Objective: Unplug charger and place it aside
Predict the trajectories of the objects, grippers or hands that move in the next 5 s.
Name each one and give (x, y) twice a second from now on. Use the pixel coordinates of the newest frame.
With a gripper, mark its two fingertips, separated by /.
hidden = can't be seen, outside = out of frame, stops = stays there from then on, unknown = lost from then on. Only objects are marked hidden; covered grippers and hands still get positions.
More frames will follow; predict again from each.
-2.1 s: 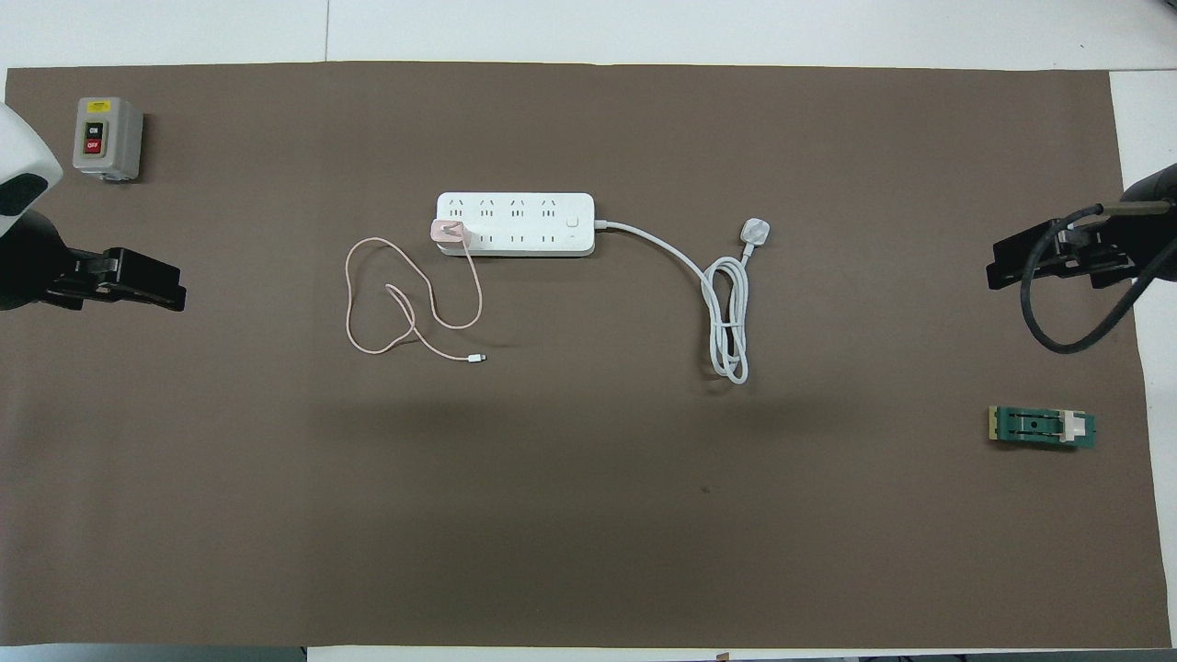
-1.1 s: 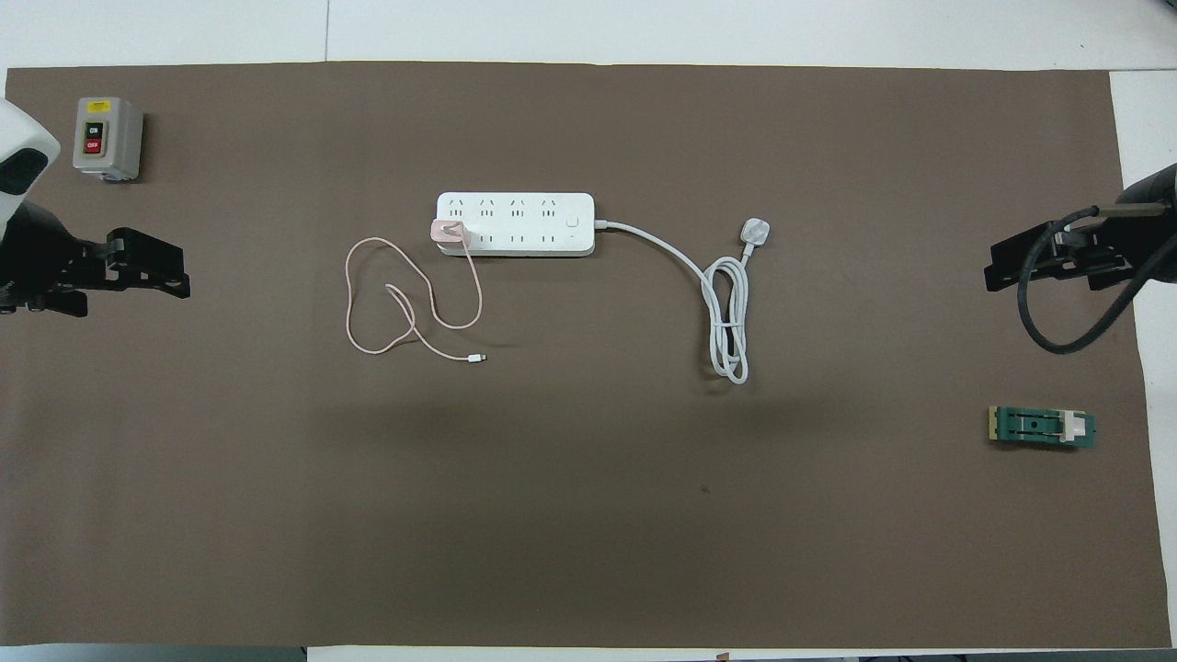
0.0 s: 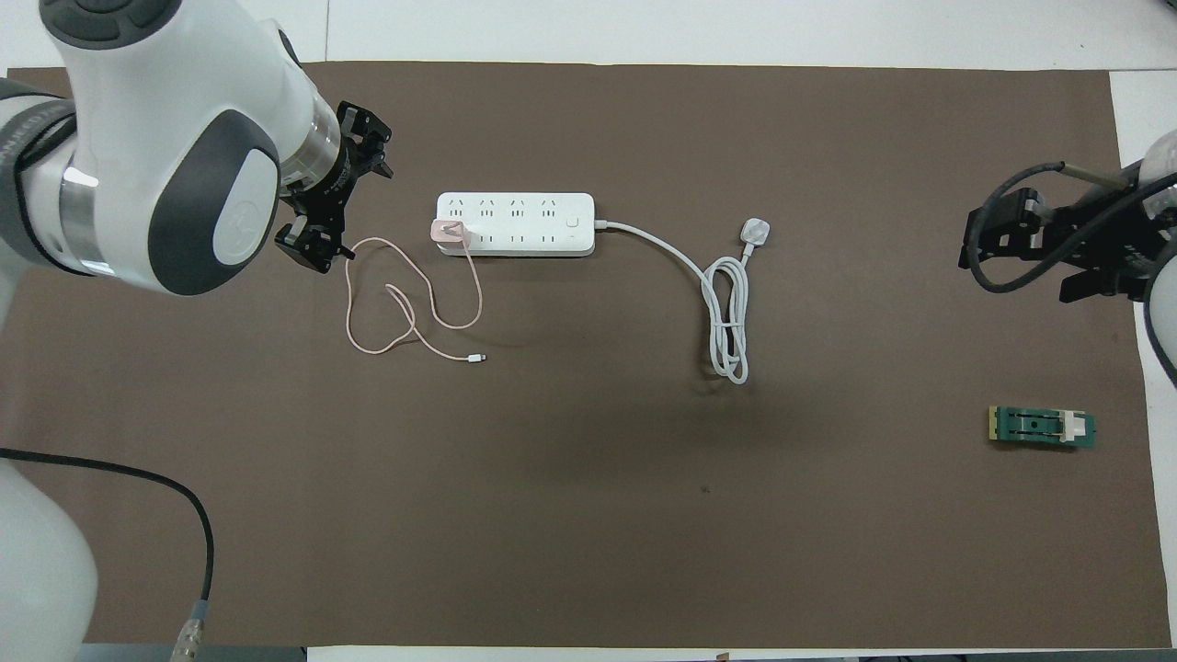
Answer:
robot's left gripper: (380, 174)/(346, 249) (422, 185)/(411, 254) (433, 176)/(429, 245) (440, 197)/(437, 263) (451, 203)/(450, 268) (448, 203)/(448, 267) (450, 205)/(450, 269) (457, 221)/(454, 256) (456, 225)/(455, 246) stops
robot's right gripper: (1063, 289)/(969, 258) (925, 319)/(869, 245) (806, 303)/(783, 224) (731, 316)/(716, 244) (679, 294)/(669, 228) (649, 269)/(638, 203) (608, 261)/(603, 195) (605, 265)/(596, 203) (601, 270)/(589, 209) (592, 265)/(578, 204) (593, 262)/(580, 201)

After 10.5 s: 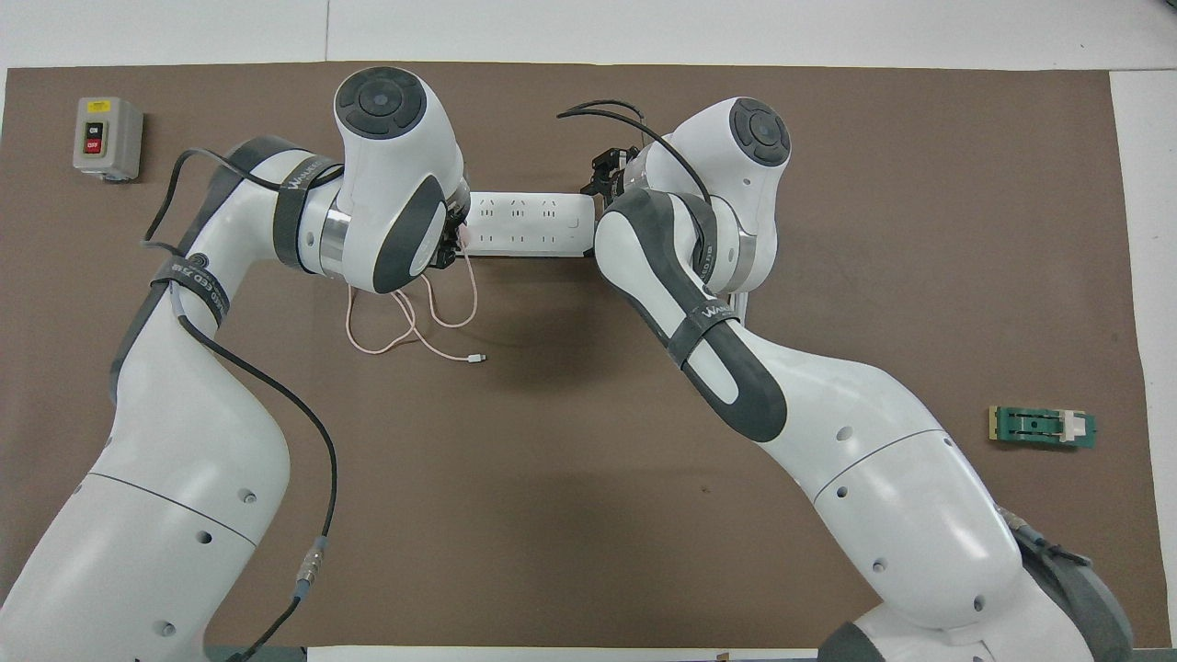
pink charger with cable: (451, 234) (452, 234) hidden (346, 224) (313, 224) hidden hidden hidden (209, 400) stops
robot's left gripper: (456, 224)/(452, 244) (455, 223)/(451, 243) (390, 224)/(387, 247) (360, 220)/(343, 240) (300, 250)/(275, 263) (264, 316)/(238, 322) (256, 362)/(233, 365) (236, 388)/(213, 390) (223, 391)/(159, 395) (183, 350)/(113, 355) (138, 289)/(54, 305)
robot's right gripper: (590, 249)/(587, 194) (590, 249)/(586, 194) (590, 249)/(587, 194) (590, 249)/(586, 192) (599, 246)/(592, 180) (707, 245)/(673, 184) (812, 245)/(753, 197) (922, 253)/(850, 207) (972, 270)/(891, 231) (983, 279)/(901, 239) (983, 283)/(900, 246)

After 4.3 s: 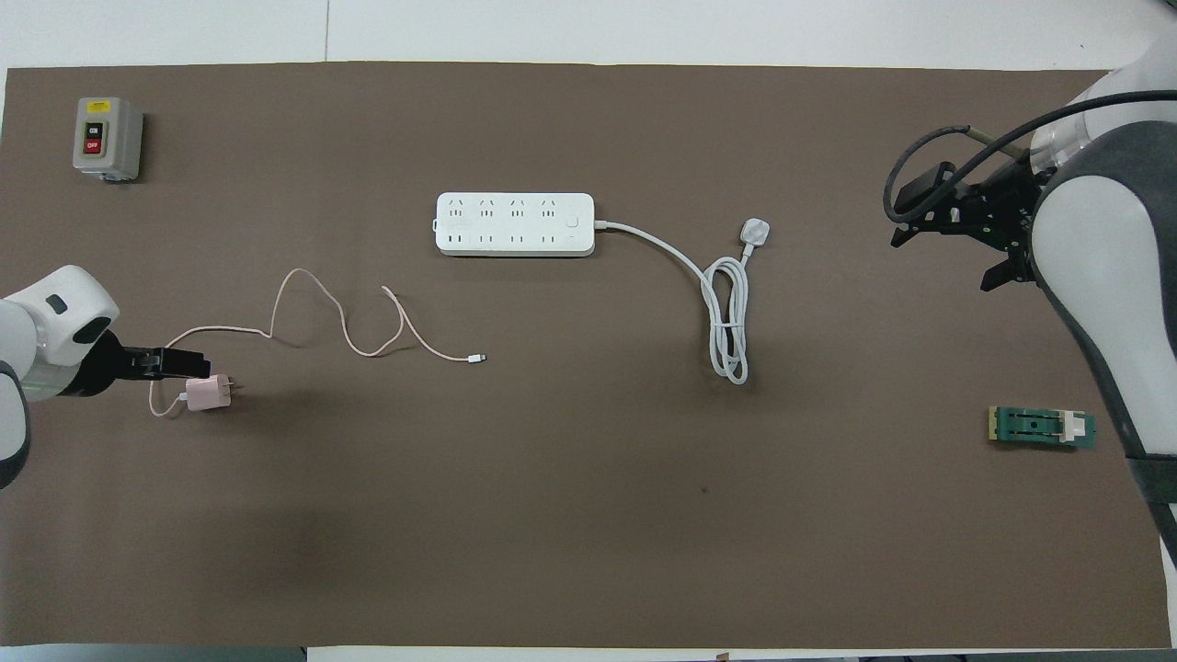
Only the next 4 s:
robot's left gripper: (203, 370)/(136, 373) (148, 305)/(68, 320) (153, 320)/(61, 339) (163, 335)/(69, 352) (120, 338)/(25, 356) (151, 320)/(58, 333) (178, 314)/(85, 323) stops
robot's right gripper: (983, 278)/(901, 239) (981, 281)/(898, 241) (1003, 282)/(914, 255) (1025, 278)/(933, 261) (1064, 287)/(972, 270) (1108, 322)/(1015, 301) (1117, 306)/(1026, 290) (1132, 318)/(1039, 304) (1159, 329)/(1061, 314)

